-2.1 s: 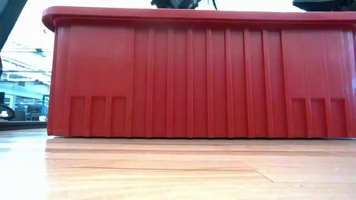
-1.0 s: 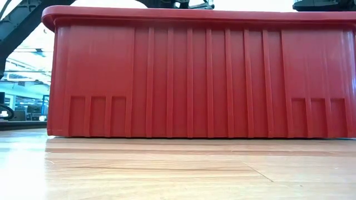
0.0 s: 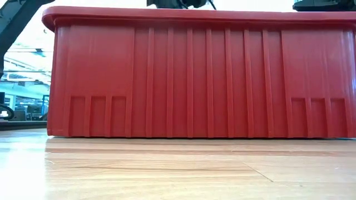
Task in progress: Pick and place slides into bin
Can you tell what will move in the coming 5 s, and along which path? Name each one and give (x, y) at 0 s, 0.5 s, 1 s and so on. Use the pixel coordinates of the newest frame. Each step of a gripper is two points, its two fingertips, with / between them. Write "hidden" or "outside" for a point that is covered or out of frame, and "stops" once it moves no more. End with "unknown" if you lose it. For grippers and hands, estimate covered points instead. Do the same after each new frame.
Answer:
left gripper: (164, 61)/(192, 61) (150, 50)/(178, 50) (145, 49)/(173, 49) (145, 52)/(172, 52) (142, 42)/(170, 42) (139, 28)/(167, 28) outside outside outside outside outside

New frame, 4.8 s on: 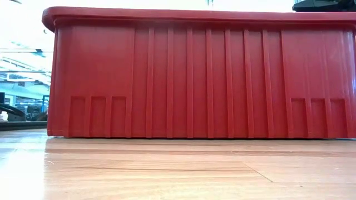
dark grey slide sandal: hidden hidden hidden hidden hidden (62, 5) (136, 10) hidden hidden hidden hidden
left gripper: outside outside outside outside outside outside (120, 17)/(133, 17) (145, 42)/(159, 42) (145, 53)/(159, 53) (138, 53)/(157, 53) (133, 53)/(156, 53)

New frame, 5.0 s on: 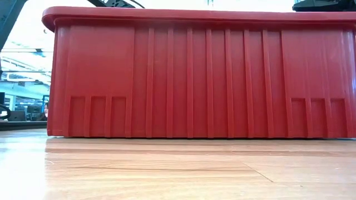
left gripper: (133, 53)/(156, 53) (130, 42)/(154, 42) (131, 30)/(156, 28) outside outside (89, 18)/(100, 18) (89, 20)/(101, 20) (89, 22)/(103, 22) (87, 20)/(101, 20) stops
right gripper: (295, 39)/(311, 39) (295, 39)/(311, 39) (295, 38)/(311, 38) (302, 28)/(314, 28) (308, 23)/(318, 23) (306, 31)/(320, 31) (306, 35)/(321, 35) (306, 39)/(323, 39) (314, 37)/(330, 37) (314, 40)/(331, 40) (309, 27)/(325, 27)

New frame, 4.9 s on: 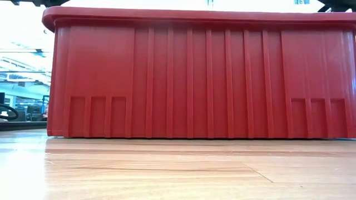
left gripper: (86, 19)/(100, 19) (88, 21)/(102, 21) (92, 22)/(106, 22) (92, 31)/(106, 31) (92, 33)/(106, 33) (94, 30)/(108, 30) (98, 34)/(111, 34) (98, 35)/(112, 35) (99, 36)/(113, 36) (98, 40)/(112, 40) (96, 46)/(110, 46)
right gripper: (309, 25)/(325, 25) (309, 34)/(325, 34) (303, 32)/(320, 32) (298, 35)/(315, 35) (295, 37)/(311, 37) (294, 39)/(310, 39) (292, 43)/(309, 43) (293, 46)/(310, 46) (294, 49)/(311, 49) stops

